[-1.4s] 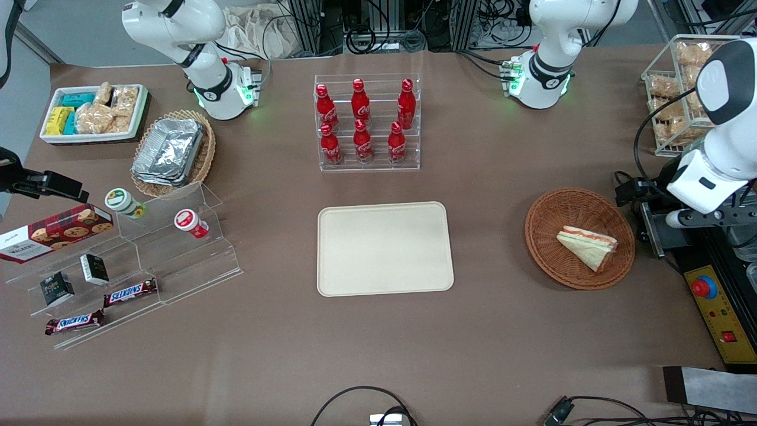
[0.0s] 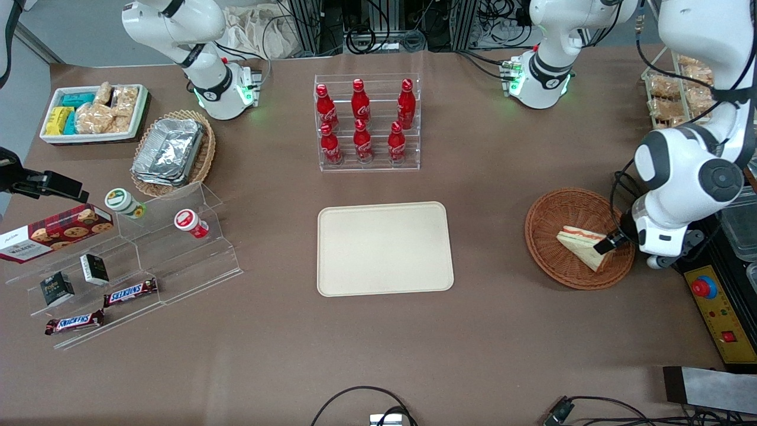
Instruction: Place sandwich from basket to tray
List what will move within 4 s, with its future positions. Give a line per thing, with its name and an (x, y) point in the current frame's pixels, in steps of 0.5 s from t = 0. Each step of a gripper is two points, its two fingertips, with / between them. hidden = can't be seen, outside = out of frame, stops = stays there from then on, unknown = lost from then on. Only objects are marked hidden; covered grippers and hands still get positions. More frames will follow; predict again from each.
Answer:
wrapped triangular sandwich: (587, 246) (587, 246) (590, 247) (570, 238) (557, 232) hidden hidden (436, 243) (436, 243)
right gripper: (596, 247)/(603, 253) (593, 250)/(600, 256) (600, 250)/(608, 258) (580, 241)/(588, 250) (537, 237)/(547, 245) (474, 240)/(487, 244) (430, 241)/(445, 244) (451, 244)/(465, 248) (507, 222)/(521, 227)

